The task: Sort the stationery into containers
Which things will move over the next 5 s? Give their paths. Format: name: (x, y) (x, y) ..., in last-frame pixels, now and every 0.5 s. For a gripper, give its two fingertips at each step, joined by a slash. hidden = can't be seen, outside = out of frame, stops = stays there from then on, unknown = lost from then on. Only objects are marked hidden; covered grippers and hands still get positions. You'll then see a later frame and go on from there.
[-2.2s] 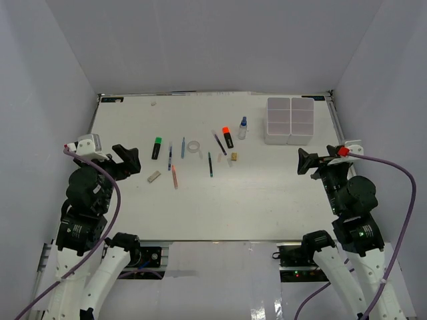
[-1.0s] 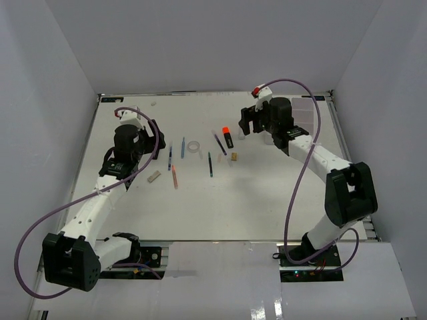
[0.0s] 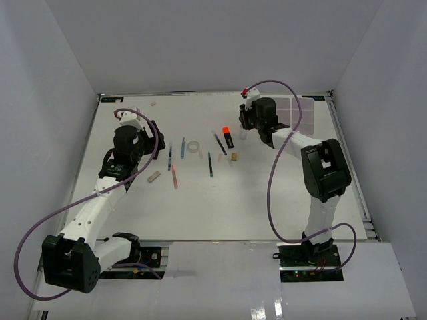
clear spray bottle with blue cap: (243, 128) (267, 104) (305, 86) (307, 94) hidden hidden hidden (302, 107) stops
robot's left gripper: (141, 139)/(162, 135) (141, 139)/(162, 135) (142, 140)/(162, 136) (143, 141)/(163, 137) (143, 141)/(163, 137) (143, 141)/(163, 137) (143, 142)/(164, 138) (144, 144)/(164, 140) (145, 145)/(165, 140) (146, 145)/(166, 141) (151, 144)/(170, 140)
robot's right gripper: (240, 118)/(243, 116) (276, 73)/(280, 72) (308, 74)/(312, 74) (306, 88)/(309, 88) (299, 98)/(303, 98) (295, 101)/(307, 100) (255, 99)/(272, 93) (218, 138)/(230, 130) (217, 147)/(225, 143) (219, 148)/(223, 146) (220, 146)/(221, 146)

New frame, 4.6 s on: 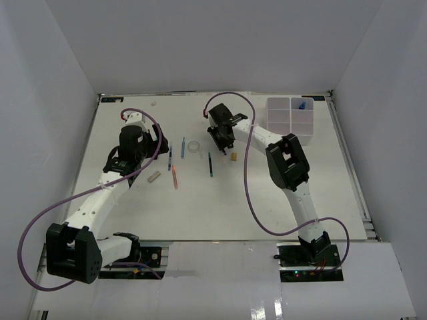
purple pen: (220, 143) (217, 137) (214, 134) (212, 132) (213, 131) (213, 130) (212, 137) (213, 140) (222, 135) (260, 107) (276, 96)
robot's left gripper: (146, 145)/(166, 141) (152, 144)/(171, 139) (175, 135)/(191, 130) (201, 128)/(214, 128) (213, 131)/(220, 131) (217, 132)/(219, 132) (213, 141)/(214, 142) (216, 143)/(217, 144) (216, 141)/(219, 144) (192, 132)/(210, 140) (159, 146)/(178, 145)
robot's right gripper: (220, 148)/(223, 146) (220, 146)/(220, 145) (213, 125)/(214, 124) (213, 138)/(214, 138) (215, 137)/(215, 137) (210, 146)/(223, 136) (214, 135)/(228, 122) (208, 133)/(217, 125) (212, 131)/(214, 129) (257, 99)/(260, 98) (281, 84)/(284, 84)

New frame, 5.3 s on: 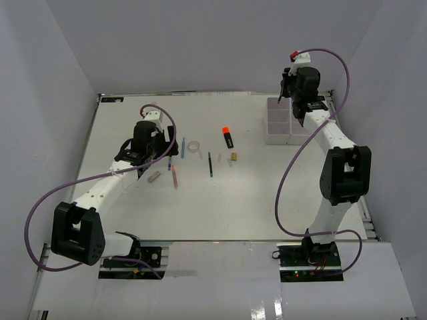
purple pen: (282, 93) (278, 100) (274, 107) (272, 107) (272, 107) (272, 107) (272, 107) (272, 107) hidden hidden hidden
dark blue pen: (170, 157) (170, 157) (170, 157) (170, 157) (170, 157) (170, 154) (179, 143) (203, 132) (213, 134) (216, 136) (219, 137)
robot's left gripper: (156, 146)/(177, 145) (155, 151)/(175, 149) (154, 155)/(174, 153) (161, 152)/(173, 150) (165, 159)/(174, 158) (168, 160)/(170, 160) (173, 146)/(174, 146) (203, 143)/(203, 143) (208, 144)/(208, 144) (212, 145)/(213, 145) (207, 139)/(218, 153)
robot's right gripper: (282, 82)/(285, 82) (277, 93)/(282, 93) (276, 95)/(294, 95) (276, 107)/(297, 107) (269, 127)/(289, 126) (268, 129)/(287, 128) (262, 130)/(280, 128) (229, 127)/(244, 121) (217, 127)/(228, 123) (217, 129)/(222, 126) (219, 128)/(221, 127)

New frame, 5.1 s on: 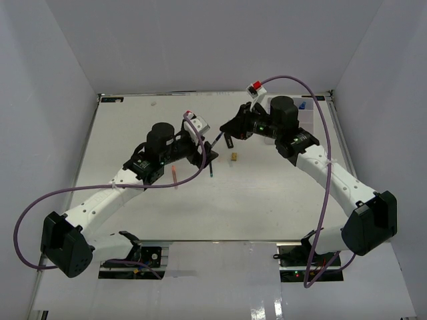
dark blue pen: (219, 137) (256, 111) (283, 92) (281, 100) (280, 106) (280, 106) (280, 106) (280, 106) (280, 106) (280, 106) hidden
green pen: (210, 165) (210, 165) (210, 165) (210, 165) (210, 165) (210, 165) (210, 165) (210, 165) (211, 162) (216, 152) (223, 144)
robot's left gripper: (205, 139)/(218, 154) (185, 146)/(205, 154) (178, 151)/(198, 155) (178, 151)/(198, 155) (178, 152)/(198, 155) (189, 160)/(209, 158) (201, 172)/(216, 171) (207, 172)/(214, 172) (211, 172)/(211, 172) (215, 157)/(215, 157) (220, 158)/(220, 158)
robot's right gripper: (221, 127)/(222, 126) (277, 94)/(280, 93) (286, 84)/(289, 84) (280, 94)/(286, 94) (275, 97)/(292, 95) (276, 110)/(297, 110) (271, 135)/(290, 136) (268, 137)/(287, 137) (267, 138)/(286, 137) (255, 142)/(271, 139) (236, 143)/(248, 136)

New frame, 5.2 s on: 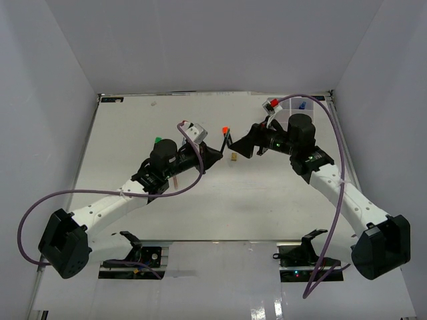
green pen: (225, 142) (228, 144) (229, 146) (229, 147) (228, 147) (226, 147) (204, 140) (176, 132) (171, 134) (169, 135) (166, 137)
robot's left gripper: (222, 154)/(222, 155) (224, 155)/(225, 156) (225, 158)/(225, 159) (226, 155)/(231, 164) (231, 157)/(233, 161) (231, 158)/(232, 159) (210, 149)/(211, 149) (180, 144)/(181, 144) (177, 146)/(178, 146) (172, 148)/(173, 148) (170, 149)/(172, 149)
robot's right gripper: (230, 145)/(241, 139) (223, 146)/(230, 139) (224, 142)/(225, 141) (224, 143)/(225, 143) (222, 146)/(222, 145) (219, 149)/(225, 142) (231, 141)/(246, 134) (221, 145)/(240, 138) (201, 149)/(217, 141) (199, 156)/(210, 151) (199, 155)/(206, 152)

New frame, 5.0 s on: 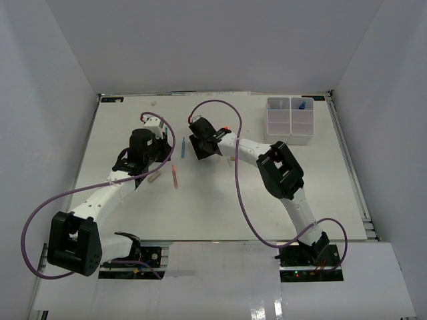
green pen: (166, 137) (167, 137) (172, 136) (184, 129) (195, 121) (200, 128) stops
clear pen cap: hidden hidden hidden hidden (218, 95) (208, 102) (203, 107) stops
robot's left gripper: (170, 149)/(172, 149) (171, 149)/(172, 149) (176, 150)/(177, 150) (190, 139)/(191, 139) (207, 132)/(207, 133) (208, 139)/(209, 140) (208, 139)/(208, 140) (209, 140)/(209, 141) (209, 141)/(209, 142) (209, 139)/(210, 140) (212, 137)/(212, 138)
robot's right gripper: (199, 155)/(206, 152) (199, 153)/(204, 151) (201, 152)/(203, 151) (213, 109)/(215, 109) (216, 95)/(218, 94) (207, 96)/(208, 95) (202, 104)/(203, 103) (199, 106)/(199, 104) (199, 107)/(200, 106) (200, 107)/(201, 106) (202, 105)/(203, 103)

